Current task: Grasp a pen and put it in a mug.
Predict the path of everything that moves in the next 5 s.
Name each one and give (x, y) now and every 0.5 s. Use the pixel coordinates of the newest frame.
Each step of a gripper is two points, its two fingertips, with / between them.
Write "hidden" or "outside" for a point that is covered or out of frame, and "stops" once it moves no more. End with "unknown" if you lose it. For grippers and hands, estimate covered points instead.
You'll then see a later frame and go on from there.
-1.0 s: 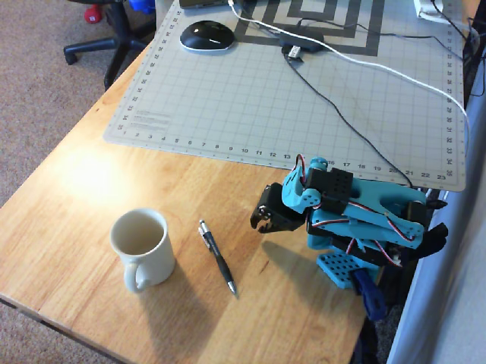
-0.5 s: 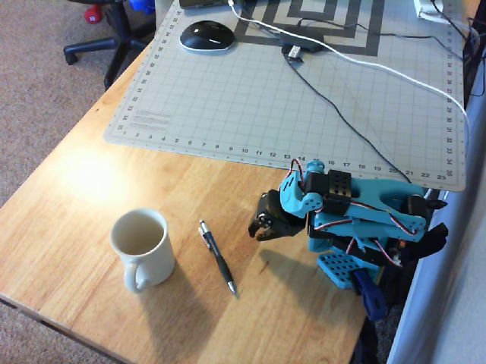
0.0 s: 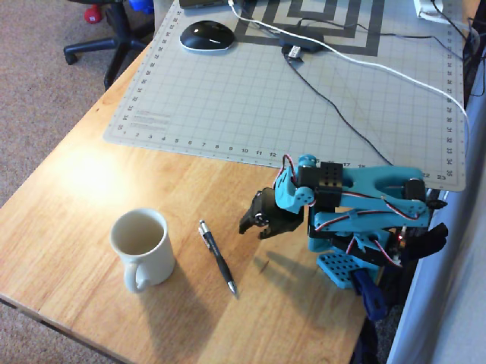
black and silver pen: (218, 257) (218, 257) (218, 257) (218, 257) (222, 256) (236, 251) (229, 239) (197, 215) (161, 187) (121, 182) (113, 213)
gripper: (256, 237)/(246, 234) (243, 237)/(221, 241) (242, 247)/(221, 257) (242, 249)/(222, 259) (245, 251)/(224, 262) (242, 251)/(236, 254) (231, 244)/(227, 245) (197, 212)/(193, 213) (168, 194)/(167, 197) (120, 187)/(119, 191) (120, 215)/(120, 220)

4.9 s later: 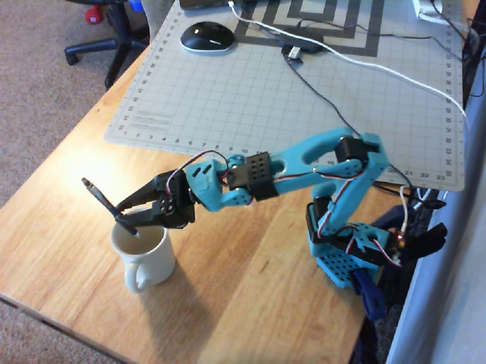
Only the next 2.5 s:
black and silver pen: (111, 208) (121, 232) (133, 232) stops
gripper: (116, 211)/(116, 215) (124, 223)/(124, 230) (126, 190)/(123, 198) (165, 175)/(162, 172) (221, 196)/(219, 195) (238, 213)/(236, 212)

